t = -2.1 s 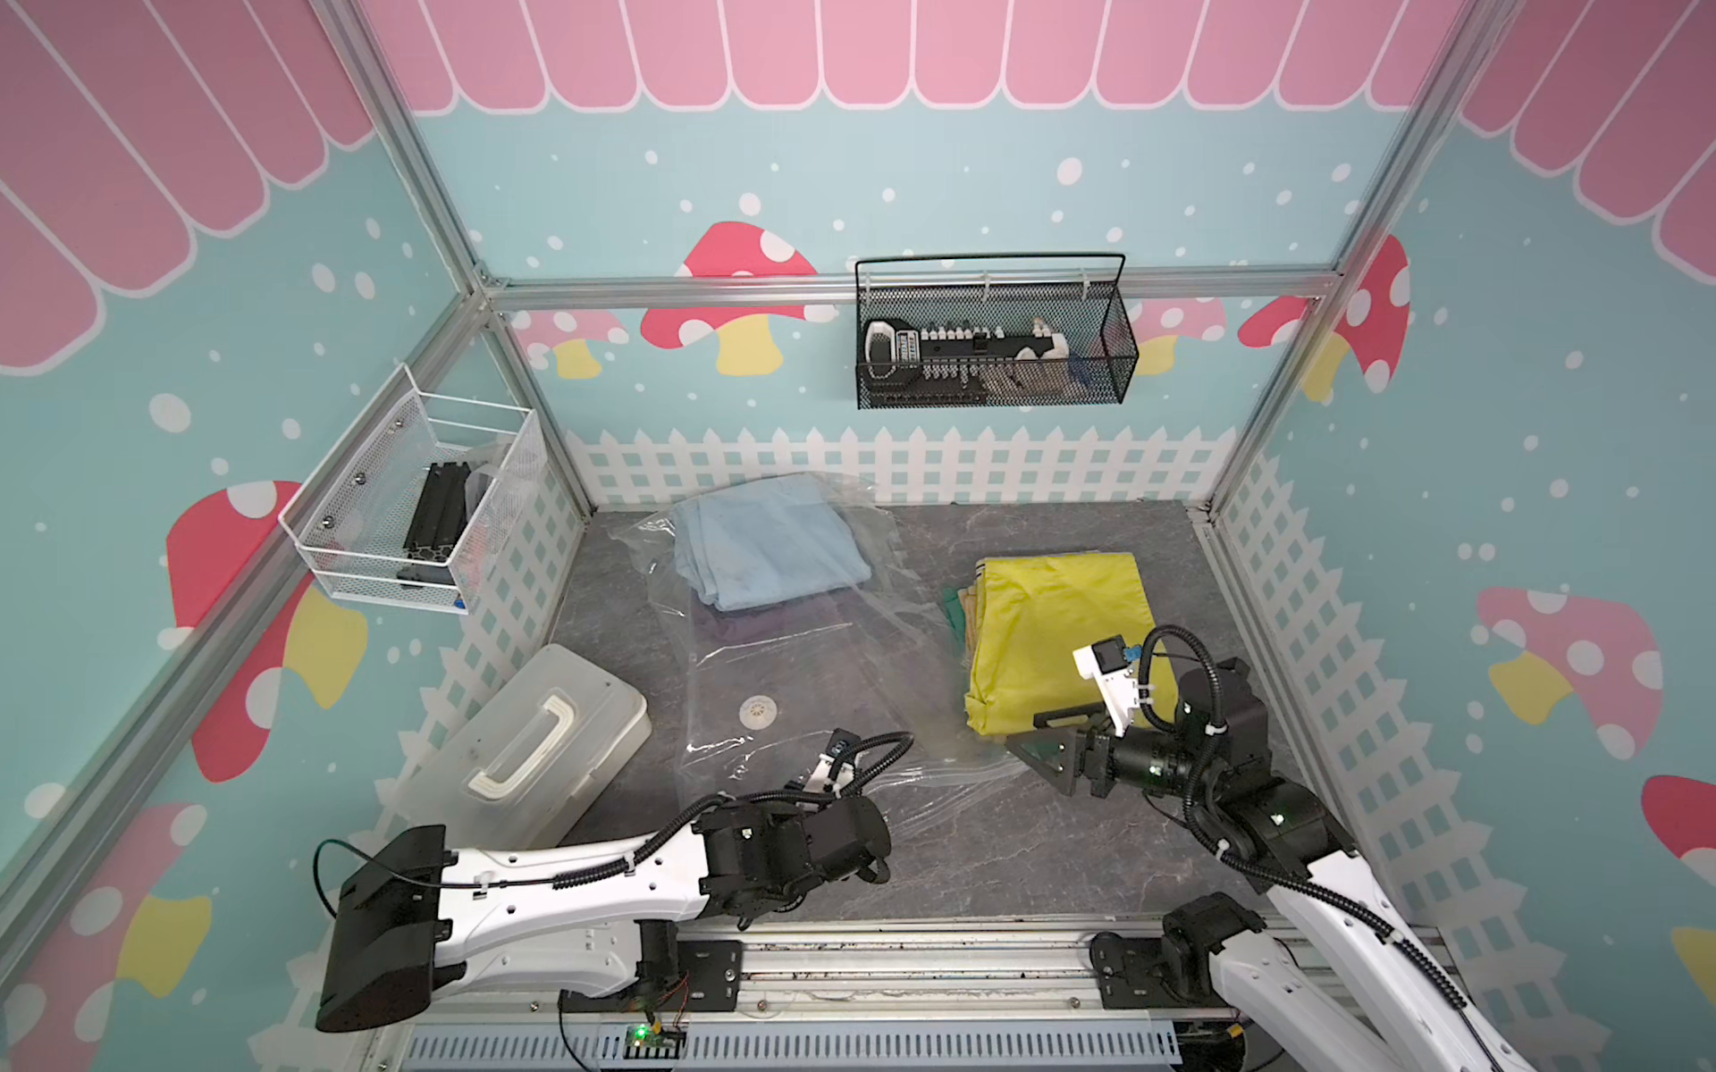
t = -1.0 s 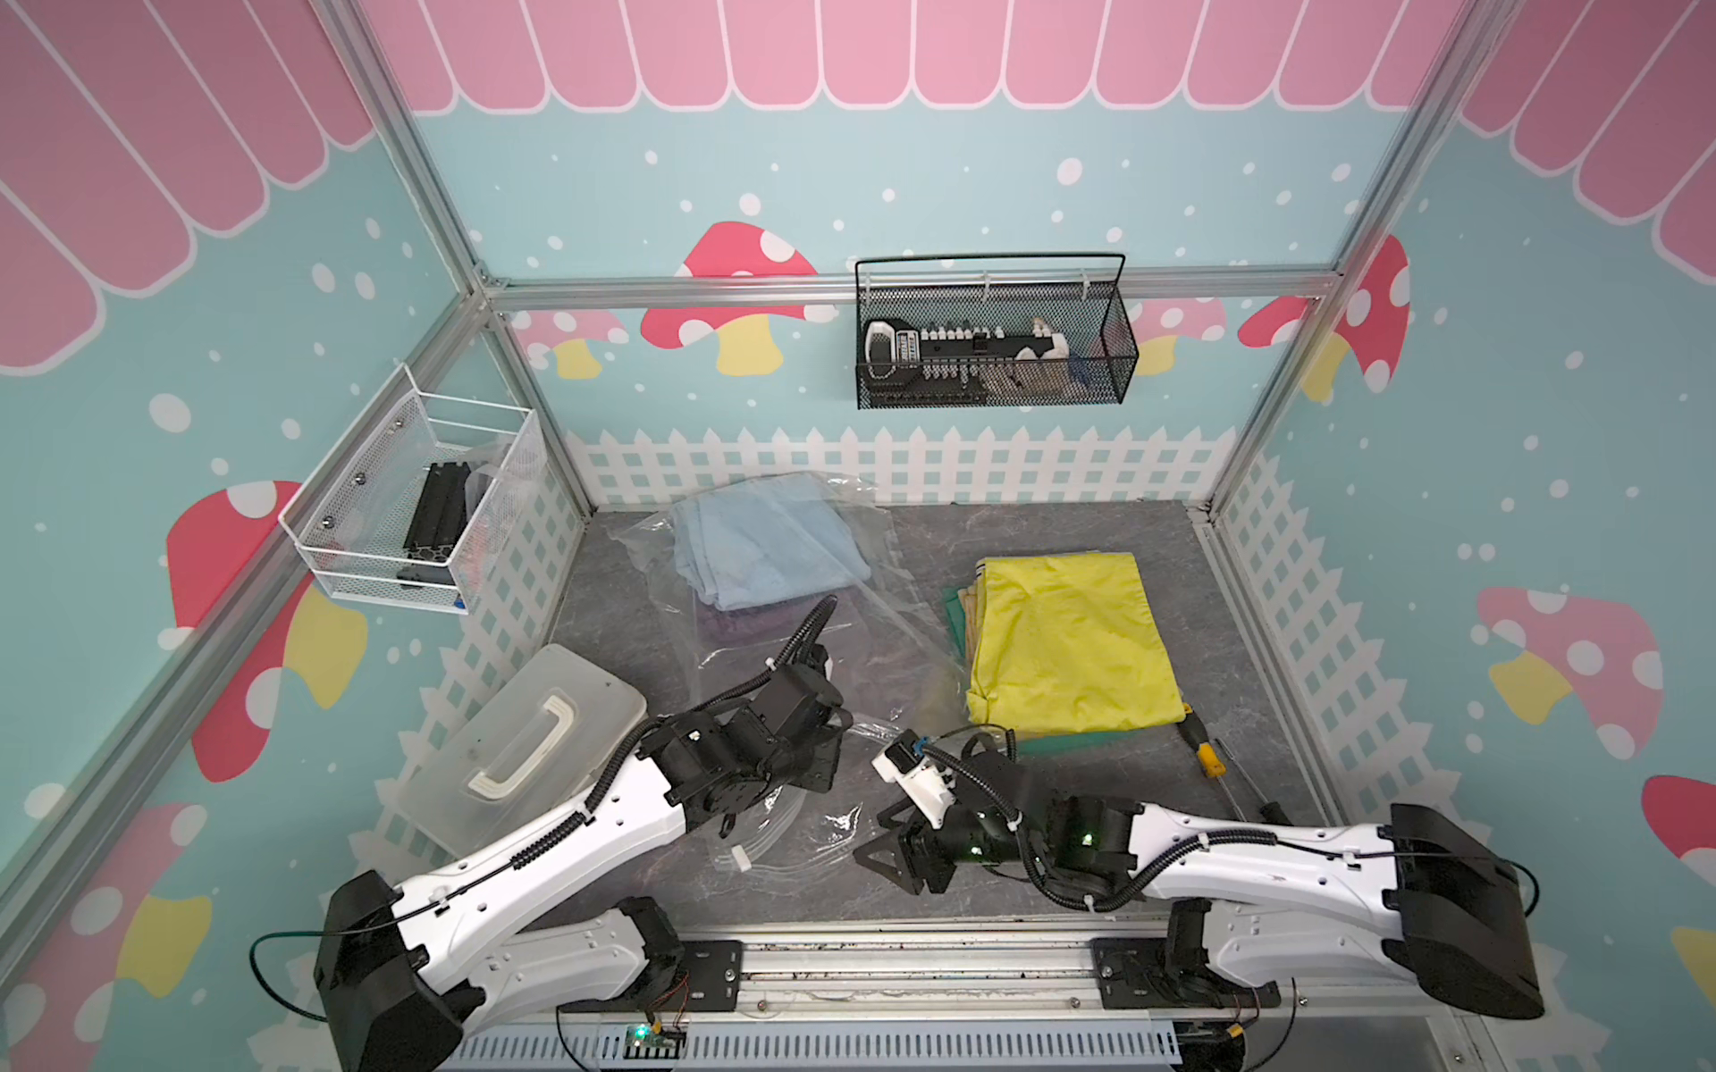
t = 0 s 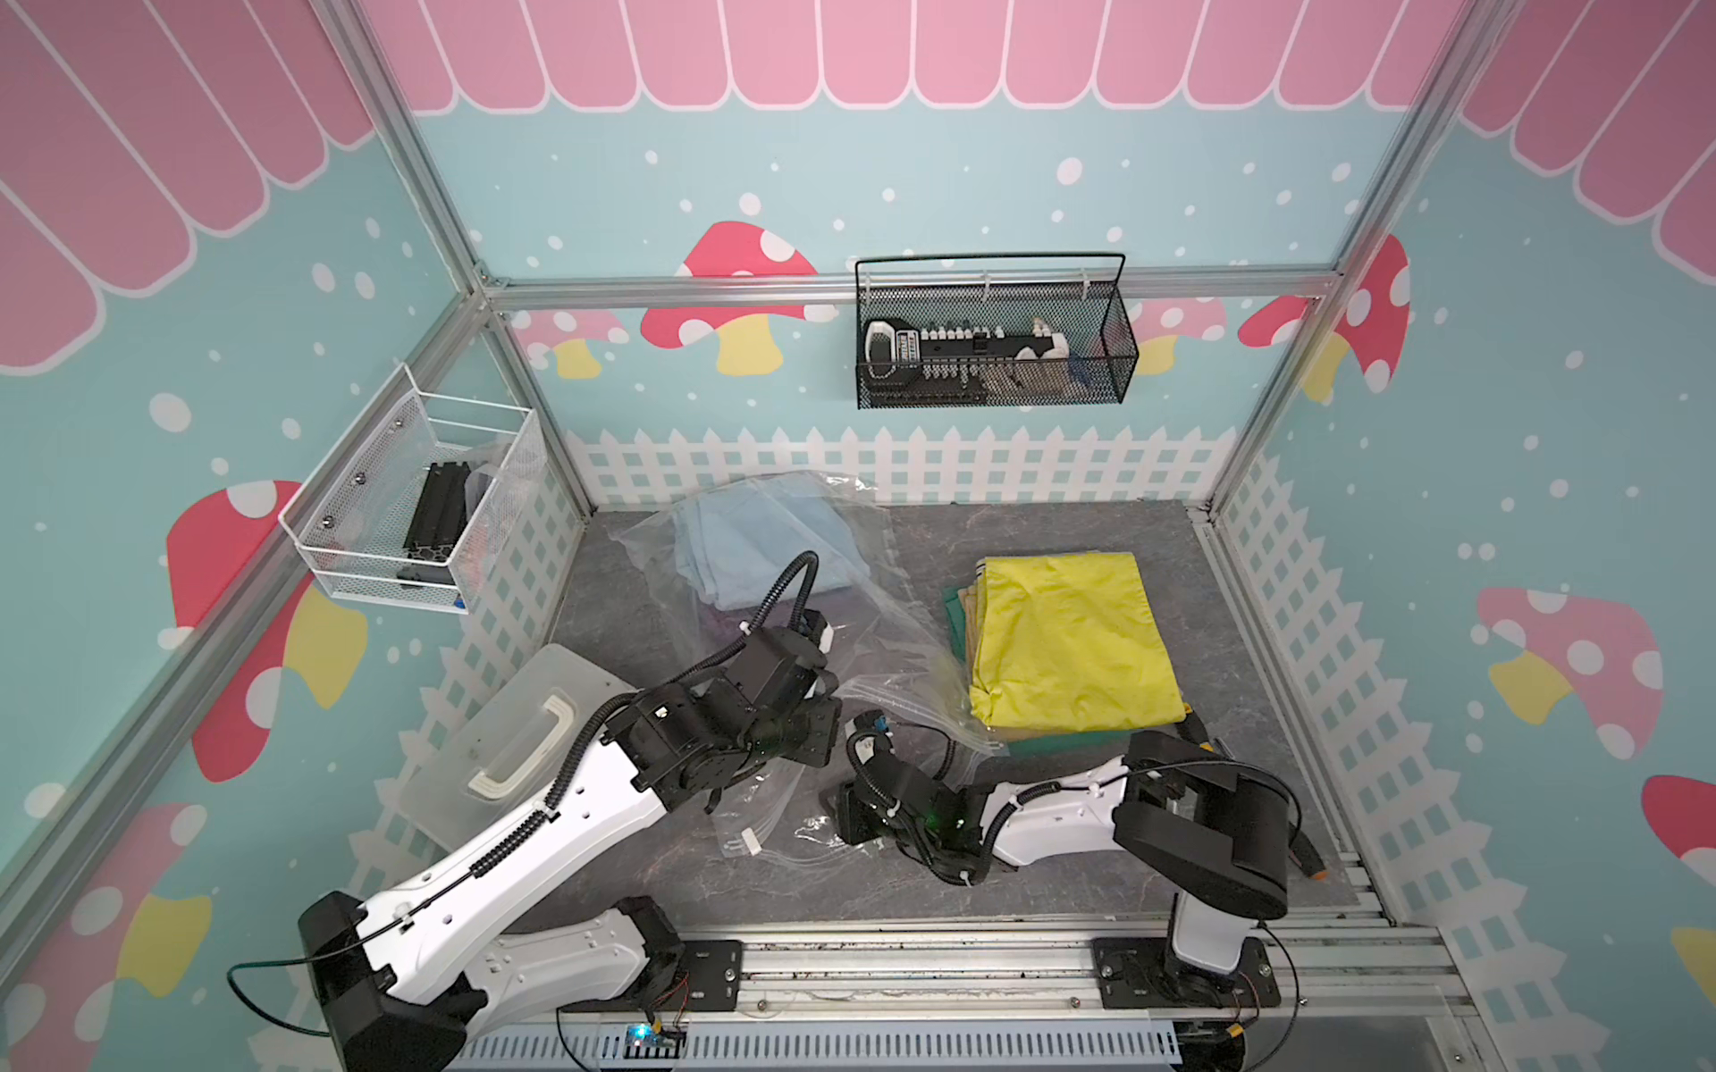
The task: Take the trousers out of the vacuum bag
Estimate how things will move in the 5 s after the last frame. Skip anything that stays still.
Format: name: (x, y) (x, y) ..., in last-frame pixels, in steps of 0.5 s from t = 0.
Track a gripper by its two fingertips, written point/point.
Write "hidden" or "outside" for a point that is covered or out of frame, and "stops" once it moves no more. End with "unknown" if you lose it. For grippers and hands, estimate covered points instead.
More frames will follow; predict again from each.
robot's left gripper: (825, 713)/(827, 714) (826, 715)/(828, 715) (839, 715)/(841, 716) (865, 696)/(867, 697) (865, 690)/(867, 691) stops
robot's right gripper: (821, 796)/(846, 790) (828, 739)/(852, 740) (831, 707)/(855, 711) (834, 686)/(856, 693) (828, 662)/(849, 671) (825, 663)/(843, 673) (818, 674)/(835, 685) (814, 619)/(828, 636) (817, 578)/(826, 599) (829, 572)/(838, 595) (833, 565)/(840, 583)

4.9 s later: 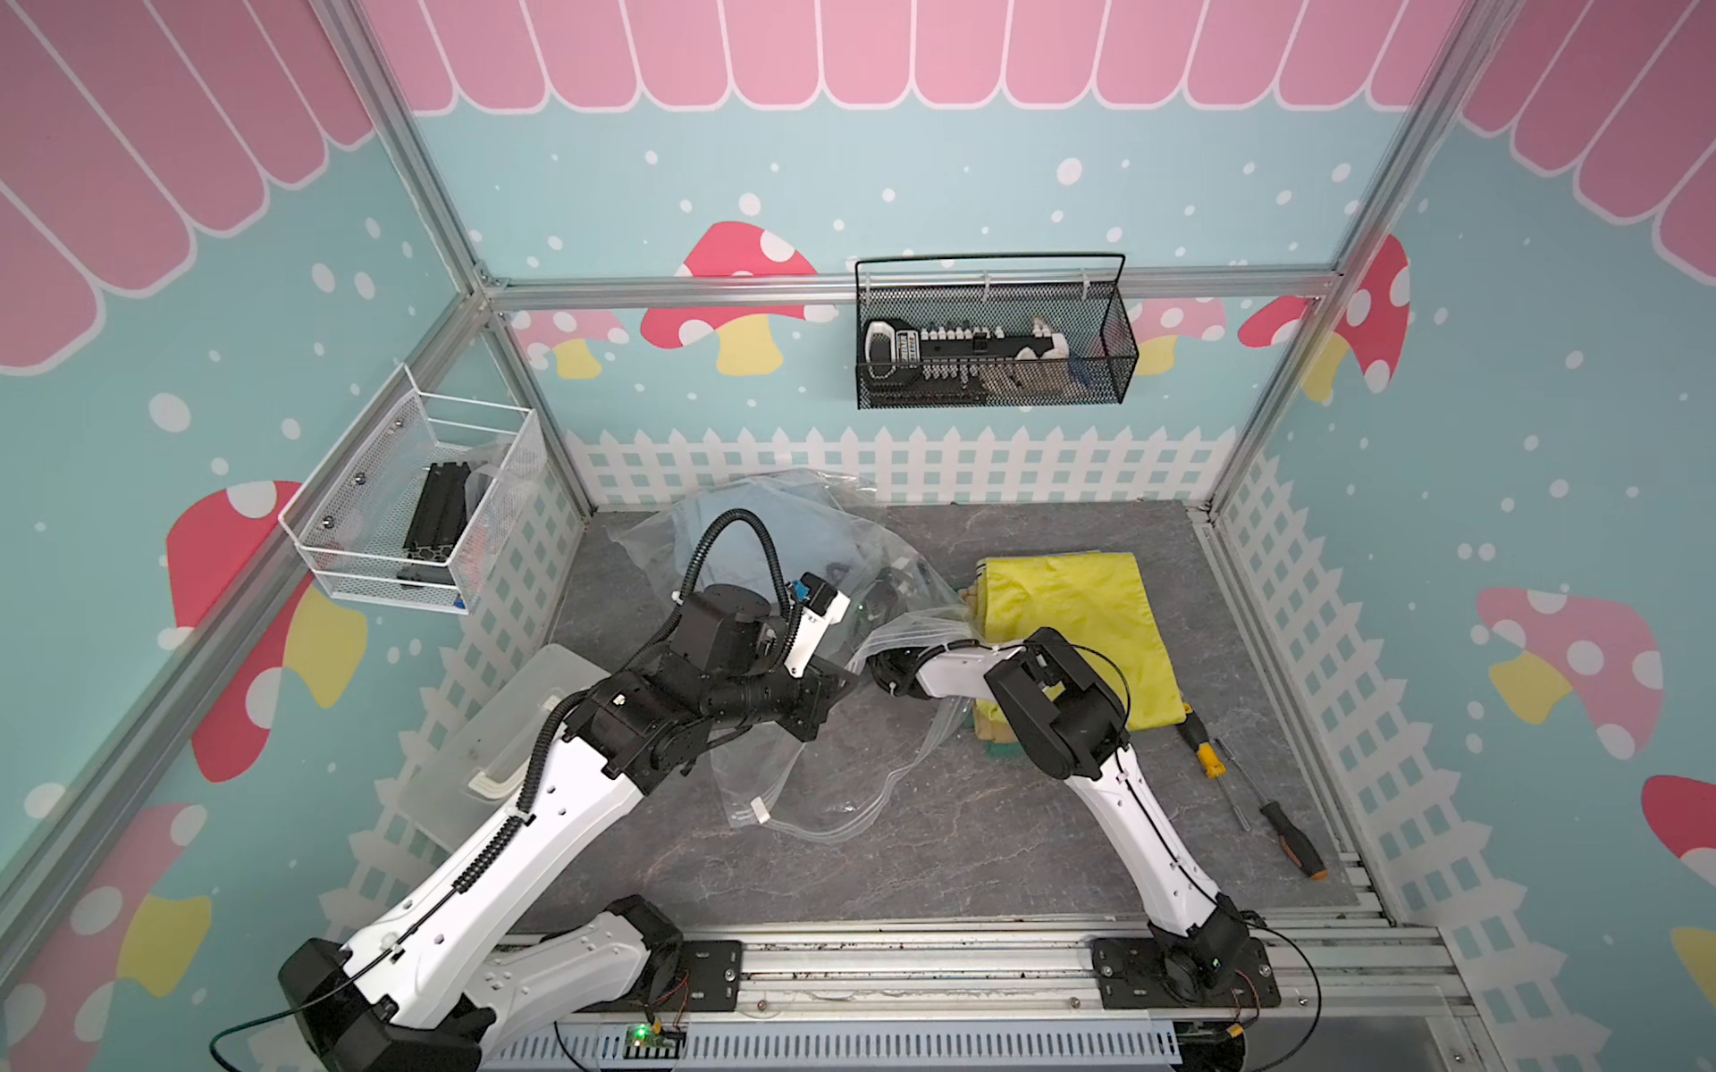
light blue folded trousers: (767, 544) (767, 547) (767, 551) (767, 556) (770, 574) (774, 587) (779, 593) (780, 597) (782, 599) (789, 609) (795, 618)
robot's right gripper: (832, 564)/(840, 584) (832, 569)/(834, 573) (828, 576)/(829, 580) (814, 585)/(815, 588) (809, 615)/(810, 618) (828, 644)/(830, 647) (822, 643)/(839, 664) (834, 648)/(851, 668) (839, 654)/(841, 657) (842, 663)/(844, 665) (861, 675)/(870, 680)

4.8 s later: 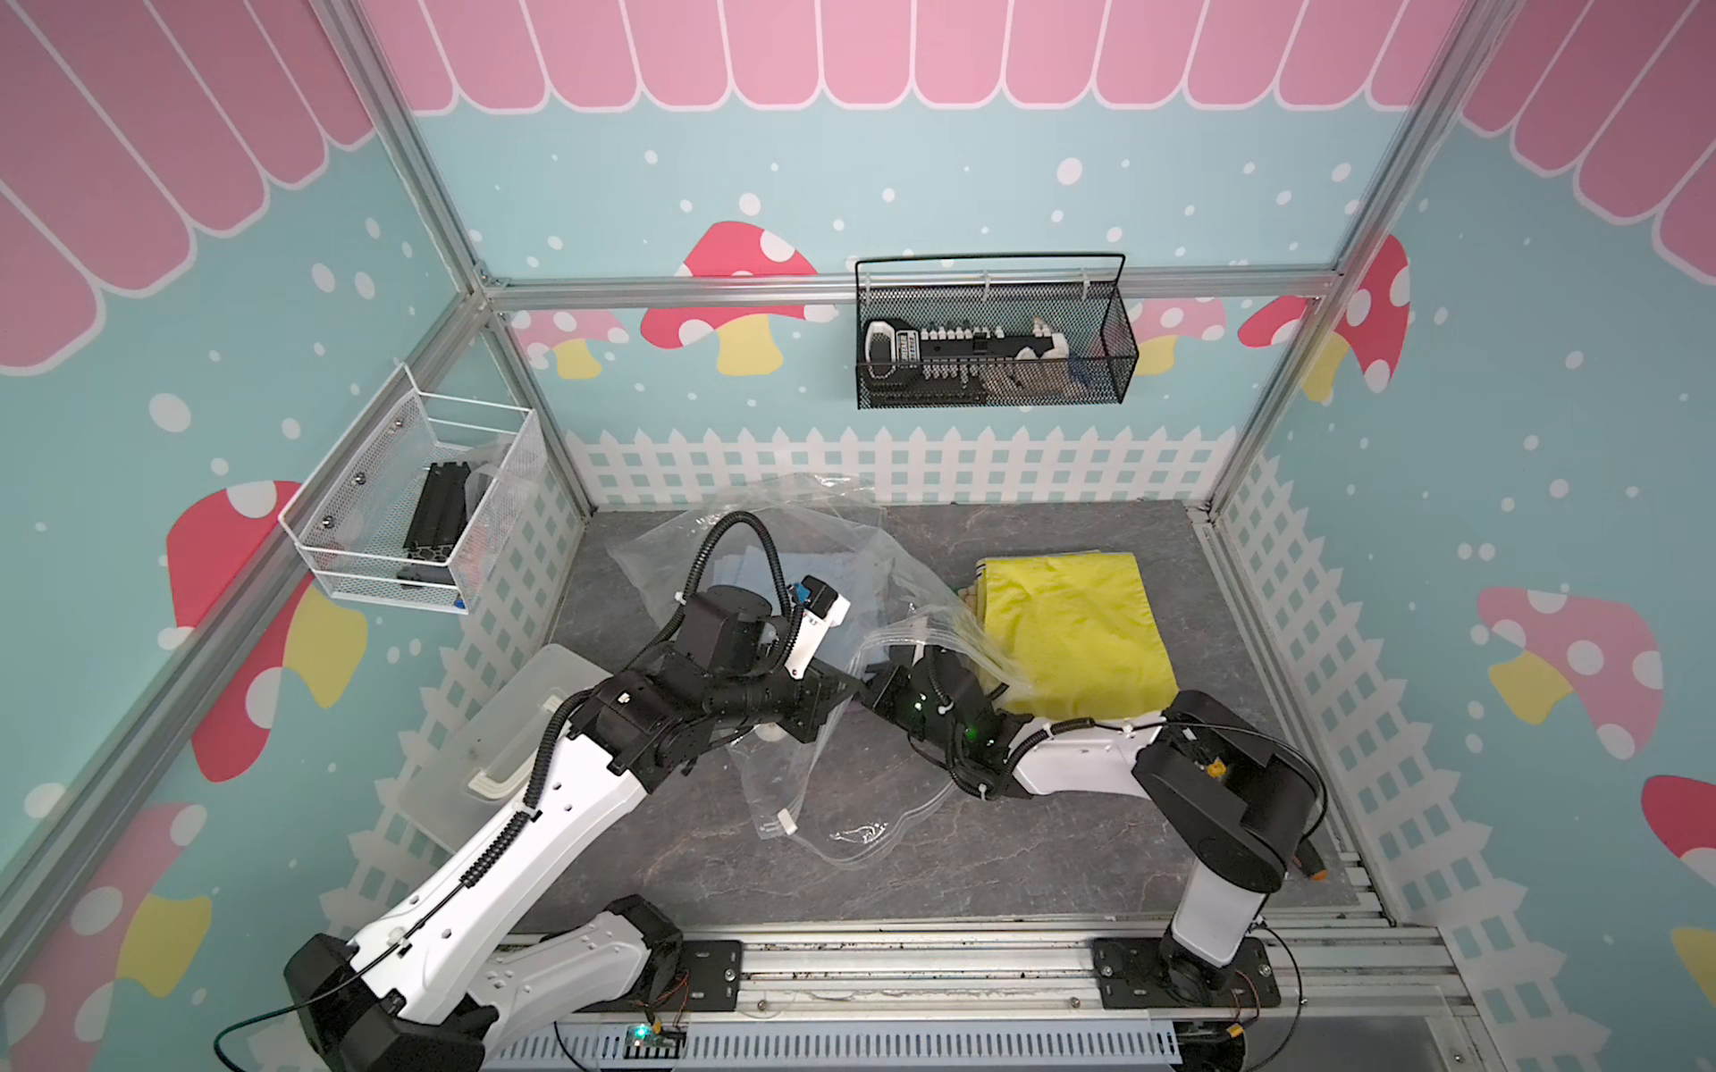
light blue folded trousers: (794, 616) (796, 619) (796, 619) (796, 619) (796, 616) (795, 607) (792, 600) (790, 600) (793, 632) (807, 690) (828, 728)
clear plastic vacuum bag: (815, 659) (815, 659) (815, 659) (815, 659) (815, 659) (815, 658) (816, 657) (817, 657) (830, 668) (844, 683) (848, 690)
robot's right gripper: (855, 671)/(858, 672) (850, 669)/(875, 687) (844, 662)/(870, 690) (846, 657)/(864, 678) (848, 637)/(864, 658) (845, 614)/(853, 624) (817, 585)/(822, 590) (802, 582)/(805, 586) (823, 608)/(825, 613) (832, 650)/(838, 655) (843, 683)/(852, 685)

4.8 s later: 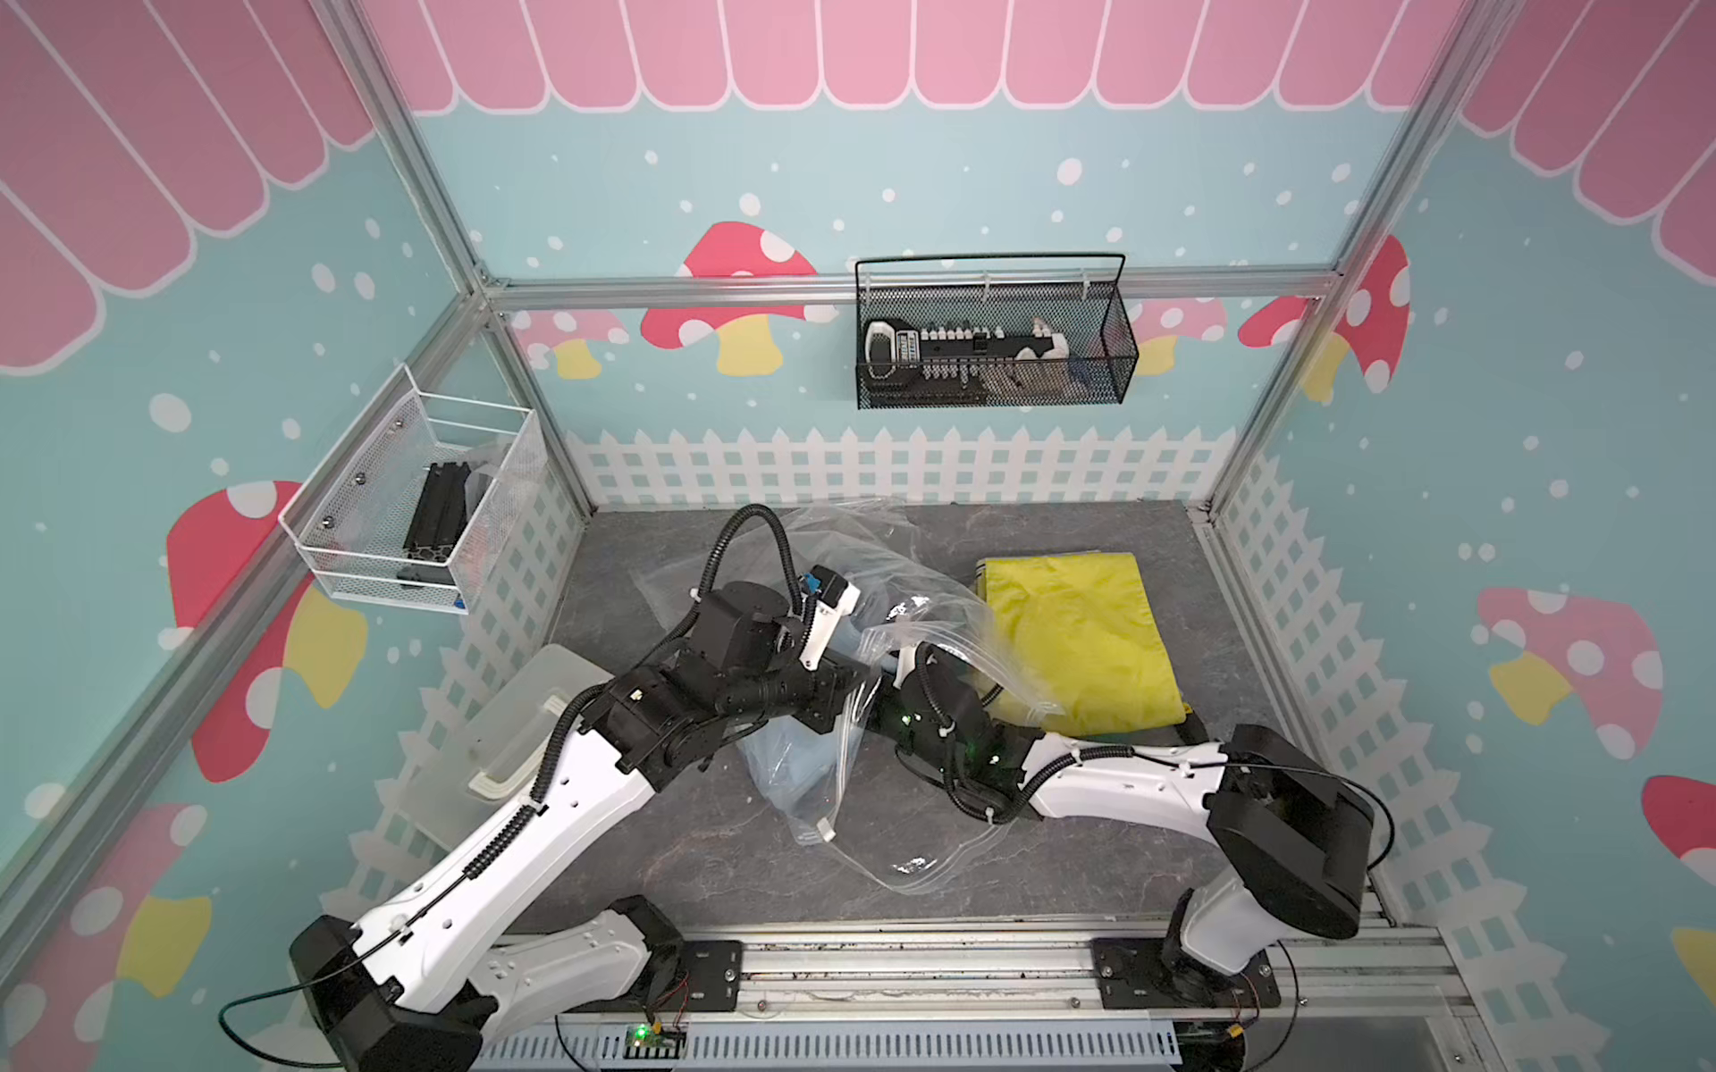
light blue folded trousers: (815, 718) (854, 748) (893, 778) (913, 793) (896, 784) (856, 744) (815, 696) (806, 675) (824, 693) stops
clear plastic vacuum bag: (847, 689) (848, 692) (849, 695) (849, 697) (838, 687) (815, 652) (794, 627) (780, 615) stops
dark folded clothes: hidden hidden hidden (837, 646) (829, 636) (802, 595) (773, 571) (753, 563) stops
robot's left gripper: (864, 671)/(866, 672) (846, 660)/(879, 674) (811, 710)/(860, 747) (782, 700)/(851, 702) (762, 688)/(826, 680) (721, 635)/(779, 616) (717, 598)/(779, 577) (751, 634)/(819, 625) (793, 696)/(860, 711) (826, 739)/(890, 777) (822, 761)/(885, 801)
robot's right gripper: (830, 671)/(838, 675) (882, 710)/(891, 712) (954, 749)/(962, 751) (962, 767)/(971, 768) (933, 761)/(943, 761) (885, 701)/(895, 703) (822, 645)/(831, 647) (814, 630)/(822, 632) (865, 658)/(872, 662) (882, 675)/(889, 680) (886, 680)/(893, 686)

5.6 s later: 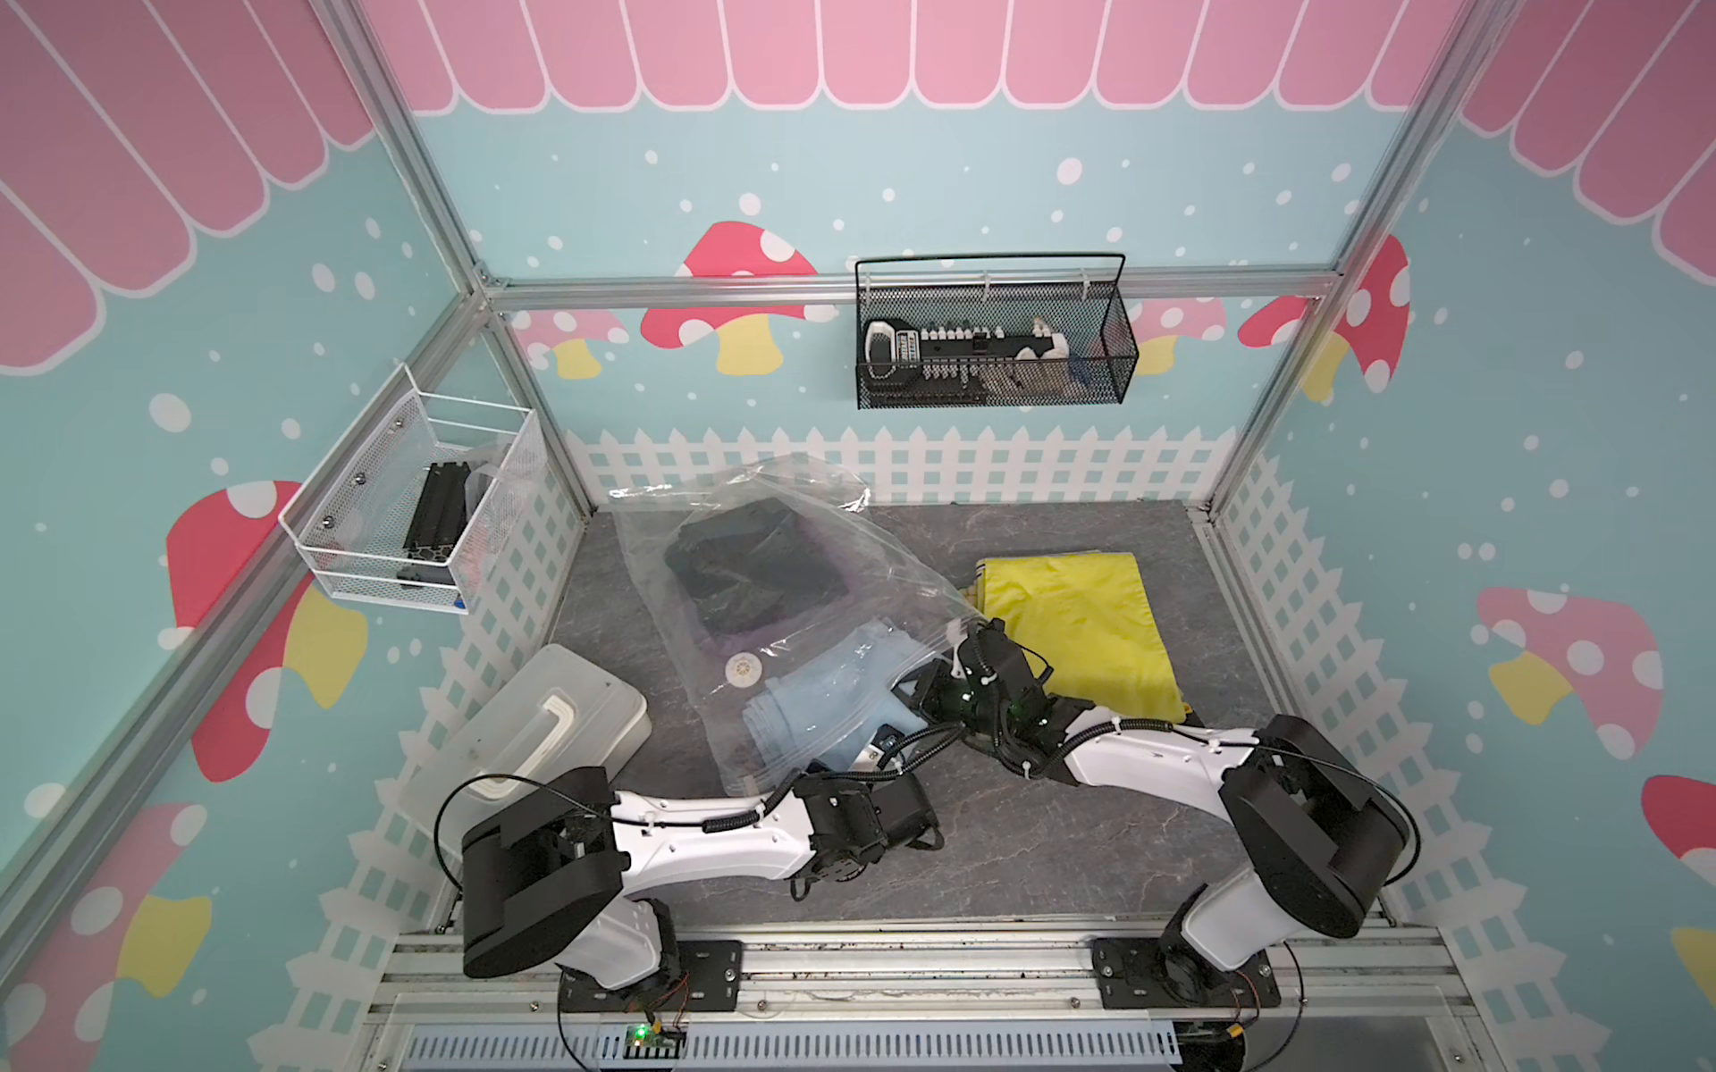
light blue folded trousers: (839, 702) (837, 705) (837, 706) (842, 716) (862, 732) (900, 745) (943, 746) (966, 713) (990, 674) (1020, 613) (1053, 570)
robot's left gripper: (821, 777)/(874, 810) (830, 798)/(840, 803) (829, 801)/(839, 806) (838, 810)/(847, 816) (842, 821)/(851, 828) (870, 825)/(878, 834) (910, 831)/(918, 841) (930, 806)/(939, 817) (971, 766)/(980, 778) (996, 687)/(1005, 698) (1014, 634)/(1023, 645)
robot's right gripper: (891, 683)/(899, 688) (897, 685)/(924, 706) (908, 683)/(932, 701) (919, 688)/(929, 694) (928, 703)/(939, 707) (956, 704)/(967, 706) (967, 728)/(977, 724) (981, 710)/(991, 706) (1044, 660)/(1055, 658) (1068, 595)/(1082, 596) (1094, 542)/(1107, 546)

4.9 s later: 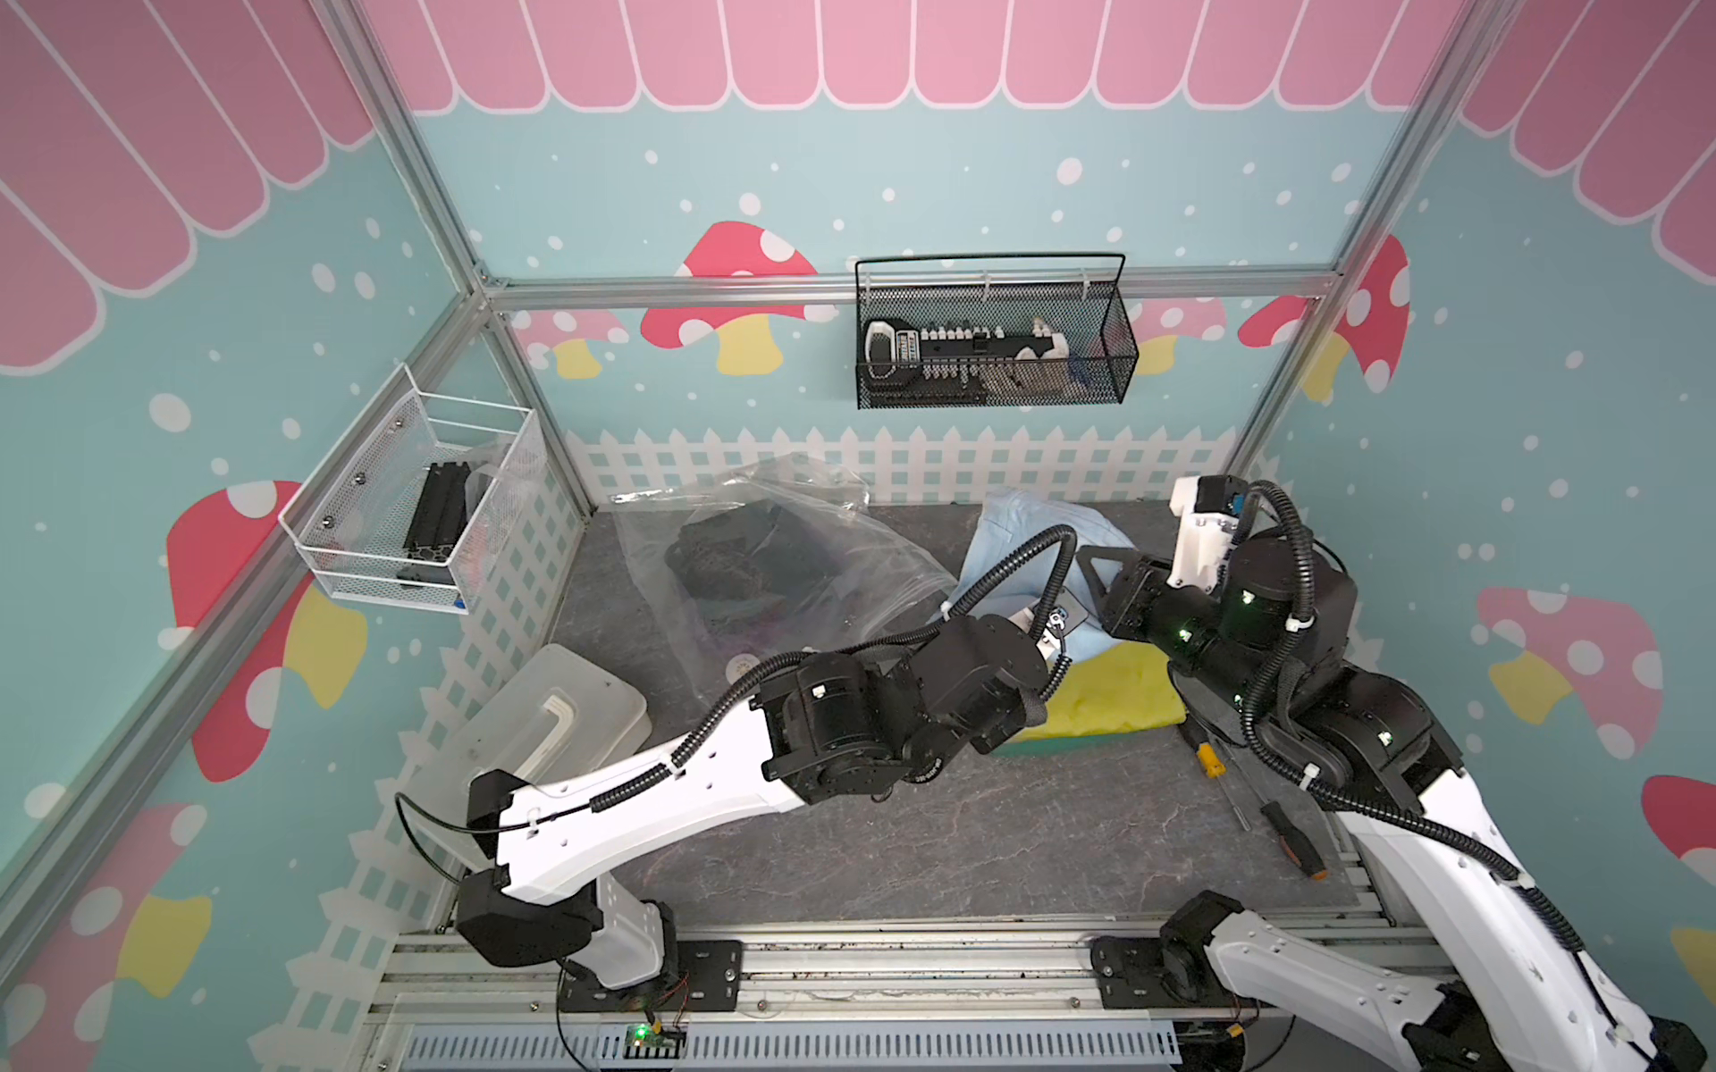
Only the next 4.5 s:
light blue folded trousers: (1046, 576) (1082, 544) (1117, 524) (1152, 532) (1145, 527) (1119, 520) (1103, 540) (1093, 577) (1074, 610) (1070, 634)
clear plastic vacuum bag: (769, 603) (779, 609) (786, 613) (792, 624) stops
robot's left gripper: (1008, 644)/(1017, 655) (1039, 601)/(1048, 611) (1060, 561)/(1069, 571) (1104, 586)/(1112, 597) (1070, 535)/(1077, 546) (1028, 491)/(1035, 500) (1025, 502)/(1031, 511) (1020, 577)/(1026, 586) (1021, 645)/(1031, 661) (999, 688)/(1021, 718)
robot's right gripper: (1083, 551)/(1096, 554) (1126, 518)/(1138, 524) (1164, 496)/(1175, 503) (1218, 518)/(1228, 528) (1195, 497)/(1203, 506) (1162, 489)/(1169, 497) (1145, 511)/(1151, 518) (1144, 568)/(1151, 574) (1146, 633)/(1154, 640) (1149, 667)/(1172, 692)

